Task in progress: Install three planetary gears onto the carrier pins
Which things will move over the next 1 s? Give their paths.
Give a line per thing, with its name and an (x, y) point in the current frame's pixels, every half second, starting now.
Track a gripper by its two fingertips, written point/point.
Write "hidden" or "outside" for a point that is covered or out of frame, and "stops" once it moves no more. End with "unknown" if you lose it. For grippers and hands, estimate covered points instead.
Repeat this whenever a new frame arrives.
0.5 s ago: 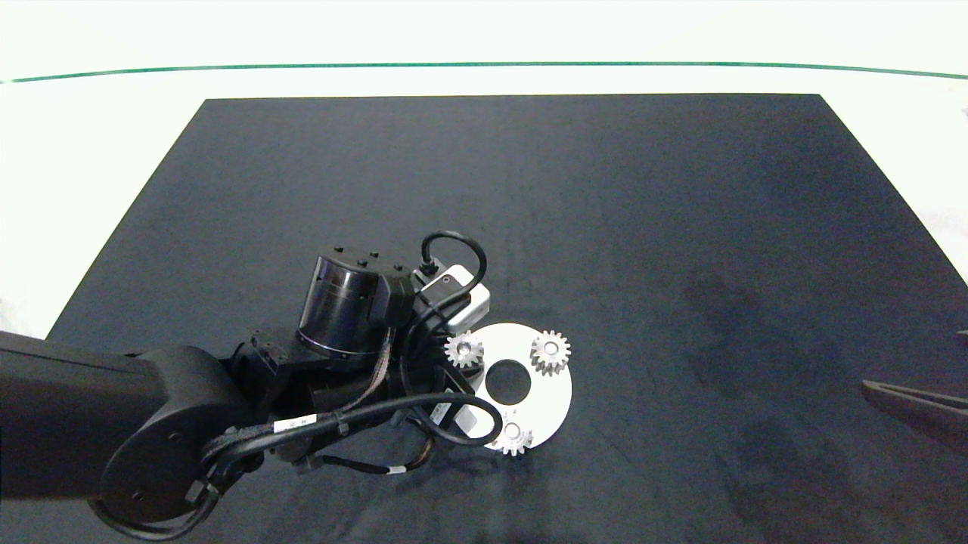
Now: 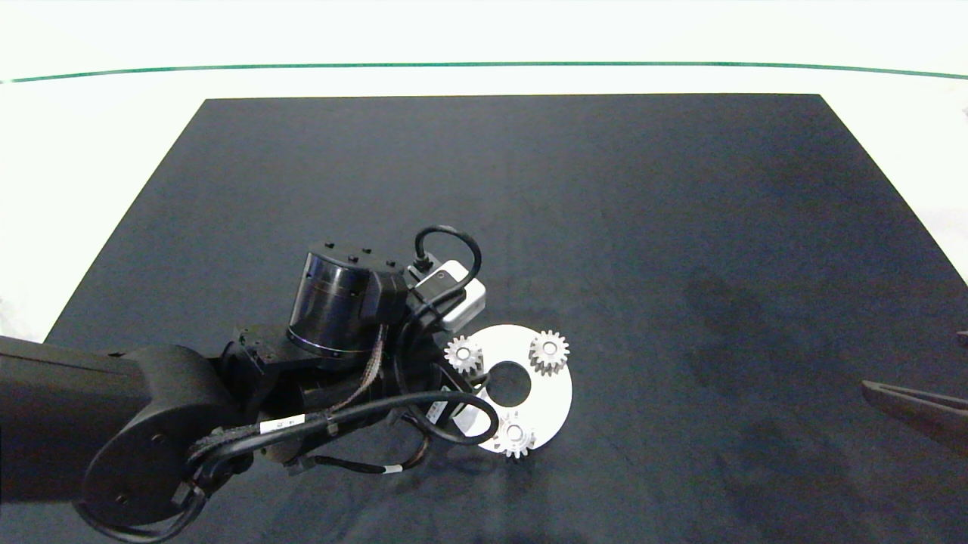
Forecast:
robot's left gripper: (430, 319)/(489, 381) (358, 283)/(427, 335) (156, 266)/(259, 303)
robot's right gripper: (870, 381)/(966, 333) (894, 378)/outside outside

